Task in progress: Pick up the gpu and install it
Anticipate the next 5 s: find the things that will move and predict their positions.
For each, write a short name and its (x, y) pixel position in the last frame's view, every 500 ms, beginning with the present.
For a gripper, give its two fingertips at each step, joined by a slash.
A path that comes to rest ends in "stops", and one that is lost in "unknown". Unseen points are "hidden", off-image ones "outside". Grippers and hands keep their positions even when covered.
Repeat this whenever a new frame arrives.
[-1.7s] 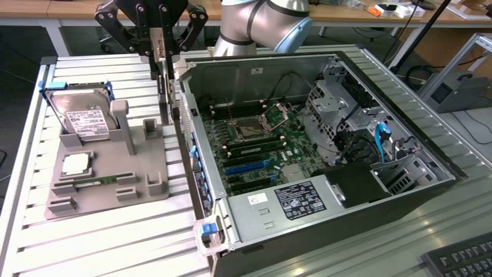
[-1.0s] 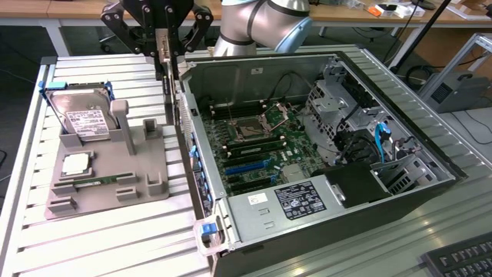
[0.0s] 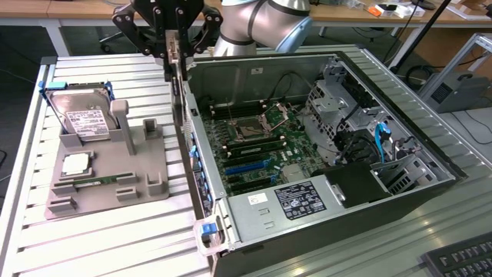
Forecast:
graphics card: (178, 86) (182, 87) (187, 87) (192, 88) (198, 88) (204, 88) (210, 88) (215, 88) (221, 88) (225, 88) (230, 89)
black two-finger gripper: (169, 81)/(184, 80) (174, 81)/(190, 81) (180, 82)/(194, 81) (185, 82)/(199, 82) (190, 82)/(205, 82) (196, 82)/(211, 82) (202, 82)/(216, 82) (207, 83)/(222, 82) (212, 83)/(227, 82) (217, 83)/(231, 82) (222, 83)/(236, 82)

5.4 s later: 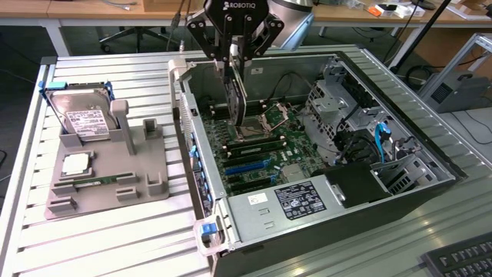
graphics card: (234, 89) (239, 89) (245, 89) (250, 89) (255, 89) (261, 89) (270, 89) (278, 90) (286, 90) (296, 90) (304, 90)
black two-finger gripper: (227, 83)/(241, 82) (231, 83)/(245, 82) (237, 83)/(251, 82) (242, 83)/(256, 82) (248, 83)/(261, 82) (254, 83)/(268, 82) (263, 84)/(276, 83) (271, 84)/(284, 83) (279, 85)/(292, 84) (289, 85)/(302, 84) (299, 85)/(311, 84)

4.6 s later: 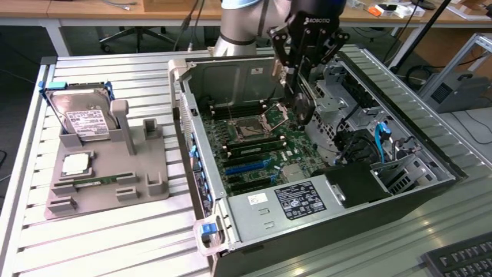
graphics card: (298, 90) (306, 90) (314, 89) (321, 89) stops
black two-finger gripper: (291, 85)/(304, 84) (300, 85)/(313, 84) (309, 84)/(321, 84) (317, 84)/(329, 83) stops

